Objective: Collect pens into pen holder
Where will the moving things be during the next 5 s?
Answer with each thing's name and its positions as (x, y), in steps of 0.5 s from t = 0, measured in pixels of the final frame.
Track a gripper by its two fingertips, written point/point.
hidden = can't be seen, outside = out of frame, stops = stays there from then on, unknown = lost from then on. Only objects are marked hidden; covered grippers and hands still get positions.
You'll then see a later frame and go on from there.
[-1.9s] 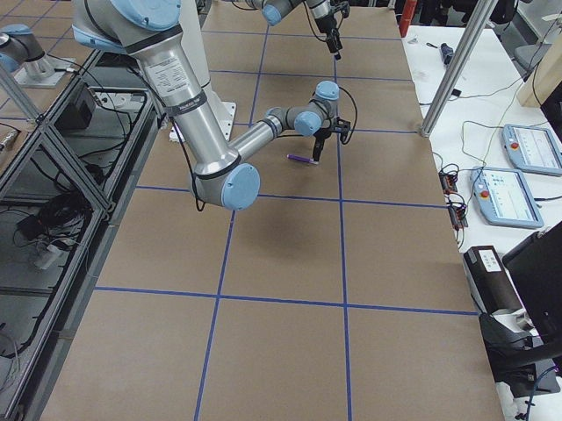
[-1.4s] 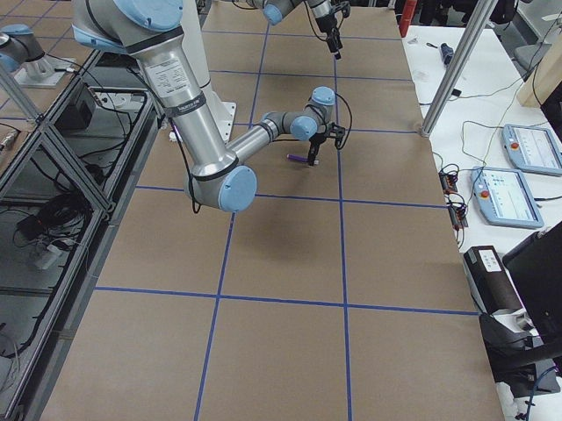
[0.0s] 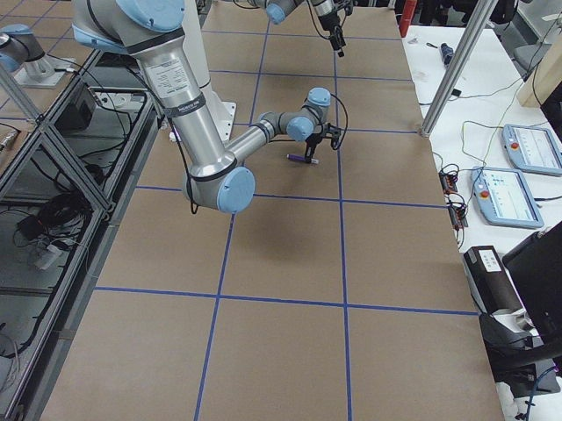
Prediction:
purple pen: (303, 159) (303, 159) (303, 158) (304, 156) (305, 155) (310, 144) (322, 119) (334, 94) (329, 98) (324, 103) (320, 108)
robot's left gripper: (344, 48)/(342, 58) (344, 47)/(342, 57) (344, 48)/(342, 57) (344, 48)/(342, 57) (344, 48)/(342, 58) (345, 46)/(343, 56) (349, 31)/(347, 40) (354, 18)/(350, 28) stops
robot's right gripper: (310, 158)/(308, 163) (310, 158)/(308, 164) (308, 159)/(307, 165) (308, 160)/(307, 164) (309, 159)/(308, 162) (315, 145)/(314, 148) (335, 111)/(334, 114) (340, 92)/(340, 95) (330, 93)/(330, 96) (330, 102)/(330, 105) (322, 104)/(322, 106)

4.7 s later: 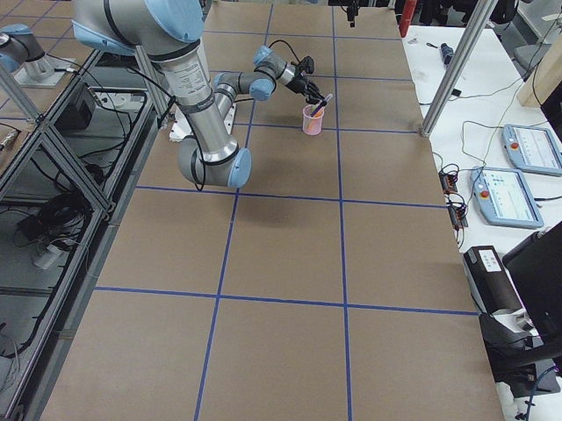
purple pen: (321, 105) (319, 110) (317, 114) (314, 118) stops
robot's left gripper: (356, 18)/(353, 28) (356, 17)/(353, 28) (357, 17)/(354, 28) (361, 7)/(355, 16) outside/(351, 1) outside outside outside outside outside outside
robot's right gripper: (326, 103)/(326, 105) (321, 105)/(321, 107) (319, 93)/(321, 103) (325, 99)/(329, 112) (334, 133)/(344, 147) (336, 204)/(350, 222) (339, 243)/(354, 264) (327, 257)/(336, 285) (317, 272)/(320, 304) stops

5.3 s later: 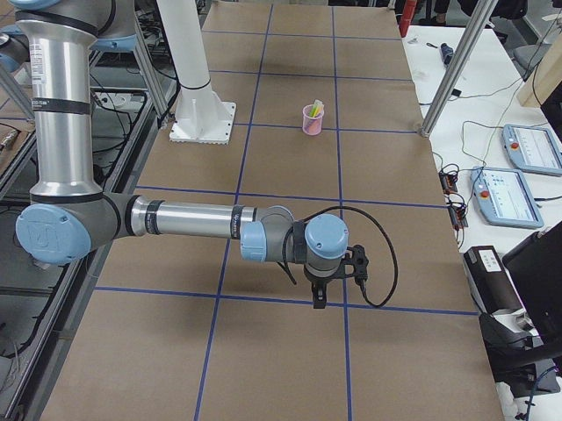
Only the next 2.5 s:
robot's right gripper: (316, 268)/(318, 300) (317, 266)/(319, 298) (315, 261)/(315, 293) (309, 261)/(308, 293) stops

